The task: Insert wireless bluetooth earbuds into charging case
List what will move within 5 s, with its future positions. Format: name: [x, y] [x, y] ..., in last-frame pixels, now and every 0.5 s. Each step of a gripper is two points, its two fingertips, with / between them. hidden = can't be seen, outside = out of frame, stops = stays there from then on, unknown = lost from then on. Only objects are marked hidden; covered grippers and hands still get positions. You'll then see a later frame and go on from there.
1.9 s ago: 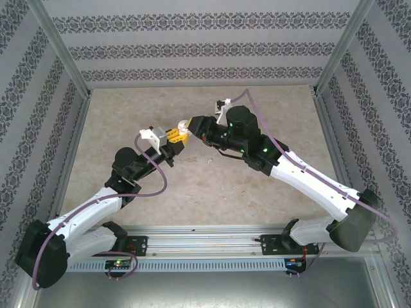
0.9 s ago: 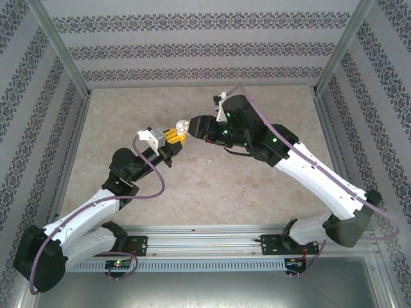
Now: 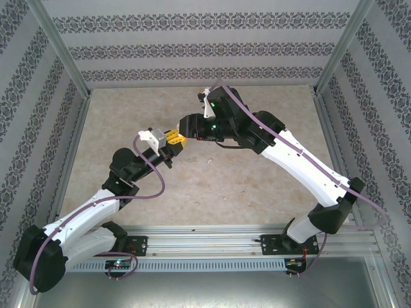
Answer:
robot's left gripper: [183, 133]/[185, 135] [184, 134]/[185, 136] [185, 135]/[186, 136] [185, 135]/[187, 137] [185, 135]/[187, 137] [184, 135]/[185, 137] [185, 138]/[187, 140] [186, 139]/[188, 141] [186, 139]/[188, 141] [187, 140]/[188, 142] [190, 144]/[191, 146]
robot's right gripper: [179, 130]/[189, 131] [177, 131]/[188, 132] [176, 131]/[188, 131] [174, 132]/[188, 130] [177, 136]/[192, 133] [182, 133]/[196, 132] [186, 132]/[197, 132] [182, 135]/[193, 136] [184, 137]/[193, 137] [187, 139]/[192, 138] [189, 142]/[193, 141]

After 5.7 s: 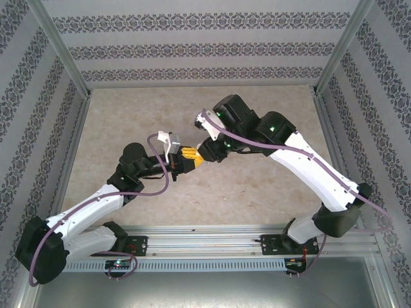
white round charging case: [203, 152] hidden [205, 153] [198, 149] [189, 150] [188, 152] [189, 153] [190, 153] stops
robot's left gripper: [202, 155]/[203, 157] [203, 155]/[204, 157] [203, 153]/[204, 155] [198, 151]/[199, 153] [184, 153]/[185, 154] [188, 157]/[189, 158] [188, 155]/[189, 157] stops
robot's right gripper: [199, 154]/[203, 150] [191, 158]/[198, 150] [188, 149]/[200, 139] [205, 136]/[217, 131] [218, 137]/[228, 138] [211, 153]/[219, 155] [208, 156]/[215, 158] [207, 159]/[212, 160] [207, 161]/[212, 162] stops

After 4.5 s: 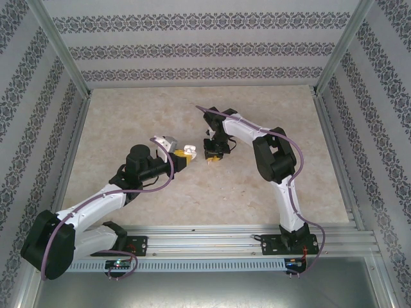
white round charging case: [190, 152] [191, 151] [193, 142] [194, 134] [195, 132] stops
white earbud: [193, 152] [194, 151] [196, 142] [197, 134] [198, 132] [199, 130] [198, 130] [198, 130] [198, 130] hidden hidden
white earbud: [209, 161] [211, 163] [209, 146] [207, 132] hidden hidden [197, 129] stops
robot's left gripper: [188, 154]/[190, 156] [189, 153]/[191, 154] [190, 148]/[191, 150] [193, 135]/[194, 137] [194, 133]/[195, 134] stops
robot's right gripper: [208, 160]/[210, 161] [210, 161]/[211, 162] [210, 141]/[212, 141] [209, 129]/[210, 129] [204, 127]/[206, 126] [202, 125]/[204, 125] [199, 126]/[201, 125] [199, 126]/[201, 125] [199, 129]/[200, 129] [196, 132]/[201, 131] [193, 132]/[203, 130]

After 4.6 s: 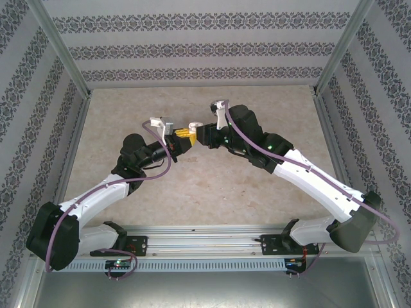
white round charging case: [196, 130] [198, 132] [200, 135] [202, 137] [203, 138] [200, 142] [186, 161] [171, 184] stops
white earbud: [195, 130] [196, 132] [198, 134] [200, 135] [201, 136] hidden hidden hidden hidden hidden hidden
robot's left gripper: [195, 133]/[196, 134] [195, 132]/[196, 133] [195, 133]/[196, 134] [201, 139]/[201, 140] [202, 140]/[203, 141] [199, 141]/[200, 142] [188, 156]/[189, 157] [169, 189]/[171, 188] [167, 188]/[172, 187] [157, 186]/[167, 184] [140, 139]/[162, 141]
robot's right gripper: [195, 132]/[201, 131] [193, 132]/[203, 129] [201, 123]/[211, 123] [206, 124]/[214, 127] [199, 129]/[203, 132] [207, 125]/[211, 126] [217, 133]/[226, 135] [202, 159]/[212, 159] [197, 169]/[207, 168] [213, 156]/[225, 155] [258, 140]/[280, 145]

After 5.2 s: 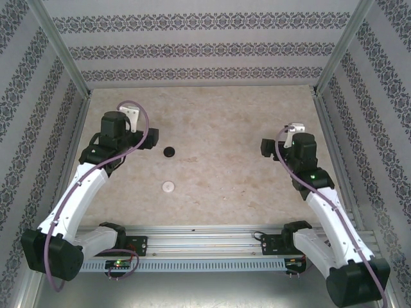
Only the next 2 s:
robot's left gripper: [130, 128]/[154, 131] [117, 132]/[141, 136] [122, 145]/[145, 148] [127, 146]/[148, 148] [126, 141]/[148, 143]
robot's right gripper: [264, 140]/[288, 142] [270, 149]/[294, 149] [266, 146]/[288, 146] [264, 145]/[286, 145] [265, 141]/[287, 141]

